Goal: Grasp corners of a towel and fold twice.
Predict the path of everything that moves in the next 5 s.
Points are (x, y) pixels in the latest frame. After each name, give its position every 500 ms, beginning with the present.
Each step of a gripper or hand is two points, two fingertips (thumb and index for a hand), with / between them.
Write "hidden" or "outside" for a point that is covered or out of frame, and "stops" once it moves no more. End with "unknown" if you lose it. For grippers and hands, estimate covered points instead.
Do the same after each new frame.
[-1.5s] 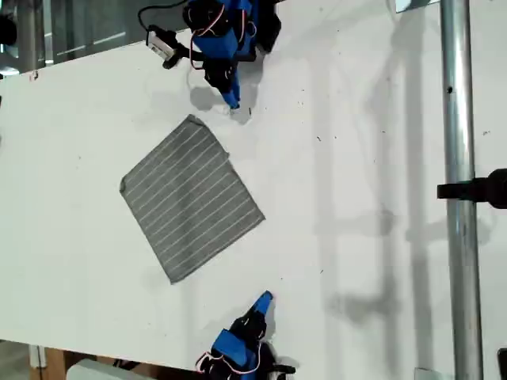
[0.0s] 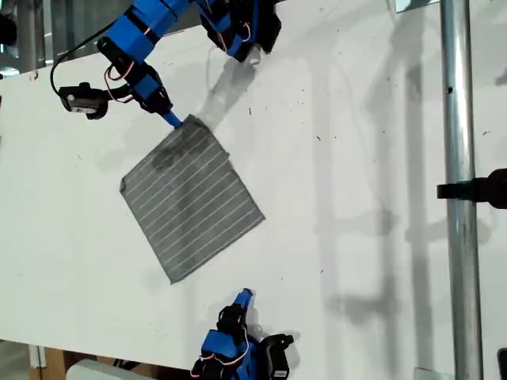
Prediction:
robot's left gripper: (248, 288)/(248, 288) (248, 288)/(248, 288) (248, 288)/(248, 288) (248, 288)/(248, 288) (248, 288)/(248, 288) (248, 288)/(248, 288) (239, 286)/(239, 286) (232, 251)/(232, 251) (230, 223)/(225, 233) (229, 211)/(220, 228) (234, 205)/(226, 221)
robot's right gripper: (169, 104)/(174, 117) (169, 107)/(177, 132) (180, 115)/(190, 137) (181, 110)/(189, 132) (188, 113)/(196, 132) (191, 118)/(191, 119) stops

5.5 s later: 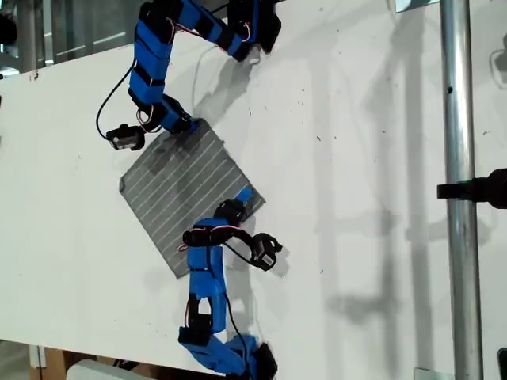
robot's left gripper: (244, 202)/(236, 217) (247, 198)/(242, 208) (248, 207)/(242, 220) (250, 216)/(244, 228) (251, 216)/(249, 221) (253, 214)/(253, 214) (240, 218)/(230, 237) (241, 218)/(230, 238) (249, 215)/(240, 233) (249, 223)/(246, 229) (248, 226)/(248, 226)

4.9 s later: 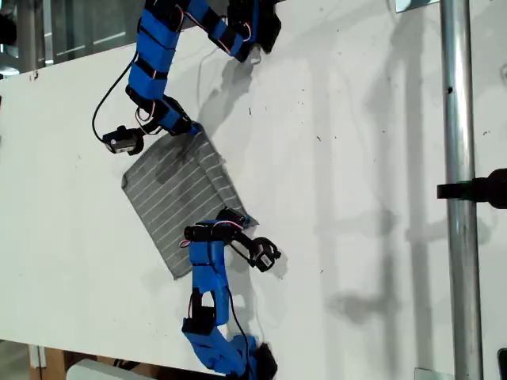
grey striped towel: (188, 199) (202, 197) (217, 195) (211, 202) (201, 210) (192, 218) (189, 225) (194, 222) (197, 222) (202, 219) (203, 219)
human hand: outside outside outside outside outside (487, 33)/(475, 55) (482, 26)/(475, 49) (477, 30)/(478, 67) (477, 49)/(478, 81) (478, 27)/(485, 60) (476, 8)/(492, 28)
robot's left gripper: (249, 224)/(248, 224) (253, 228)/(253, 229) (277, 236)/(277, 237) (243, 238)/(243, 238) (207, 262)/(207, 262) (202, 270)/(202, 270) (198, 283)/(198, 284) (217, 269)/(217, 270) (234, 258)/(234, 262) (235, 280)/(235, 299) (240, 299)/(243, 313)
robot's right gripper: (189, 122)/(190, 122) (197, 122)/(197, 122) (213, 116)/(213, 116) (188, 129)/(188, 129) (159, 163)/(159, 163) (141, 170)/(141, 170) (135, 168)/(135, 169) (151, 158)/(151, 158) (167, 154)/(167, 155) (166, 141)/(170, 158) (145, 133)/(148, 153)

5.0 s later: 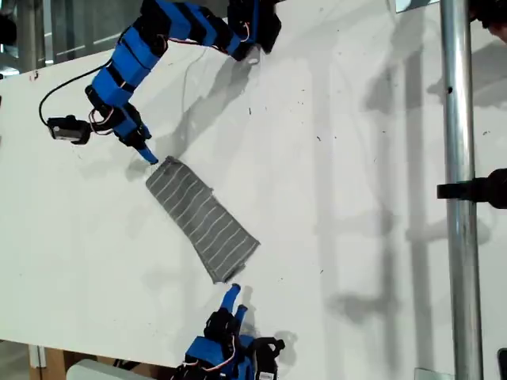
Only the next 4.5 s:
grey striped towel: (203, 219) (203, 219) (203, 220) (208, 208) (219, 189) (232, 168) (239, 164) (236, 175) stops
human hand: (476, 8)/(492, 28) (477, 53)/(482, 81) (479, 68)/(479, 105) outside outside outside outside outside outside outside
robot's left gripper: (240, 299)/(243, 313) (246, 291)/(250, 300) (248, 290)/(252, 299) (249, 290)/(253, 299) (251, 290)/(255, 299) (252, 290)/(255, 299) (252, 290)/(255, 299) (253, 290)/(256, 299) (255, 290)/(258, 299) (259, 288)/(260, 296)
robot's right gripper: (145, 133)/(148, 153) (149, 143)/(153, 162) (165, 163)/(171, 179) (182, 153)/(182, 153) (214, 123)/(214, 123) (237, 83)/(237, 84) (227, 120)/(227, 121) (218, 166)/(218, 168) (191, 193)/(191, 201) (216, 115)/(216, 115)

